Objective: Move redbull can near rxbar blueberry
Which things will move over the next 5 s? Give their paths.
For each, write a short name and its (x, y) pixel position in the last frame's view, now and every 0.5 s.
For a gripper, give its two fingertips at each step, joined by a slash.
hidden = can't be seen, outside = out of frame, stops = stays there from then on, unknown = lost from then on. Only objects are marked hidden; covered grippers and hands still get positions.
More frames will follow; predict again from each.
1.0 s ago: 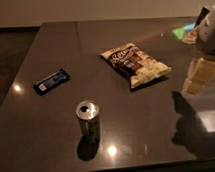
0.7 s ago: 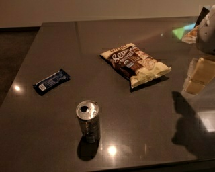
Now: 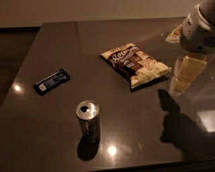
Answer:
silver Red Bull can: (89, 121) (89, 121) (89, 121) (89, 121) (89, 121) (89, 121) (89, 121) (88, 116) (84, 106) (72, 92) (56, 79)
robot gripper: (167, 40)/(173, 94) (145, 49)/(157, 104) (126, 60)/(142, 118) (111, 70)/(128, 131) (100, 75)/(115, 138) (90, 81)/(102, 146) (82, 90)/(90, 143) (80, 98)/(84, 128) (75, 93)/(78, 115) (64, 78)/(66, 98) (49, 66)/(47, 83)

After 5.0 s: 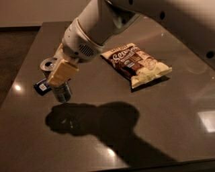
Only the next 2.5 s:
silver Red Bull can: (56, 79) (48, 78) (47, 77) (50, 74) (53, 75) (55, 76)
robot gripper: (49, 66)/(47, 83) (42, 66)/(40, 81) (41, 65)/(38, 79) (45, 62)/(42, 76) (52, 54)/(47, 83) (57, 47)/(52, 90)

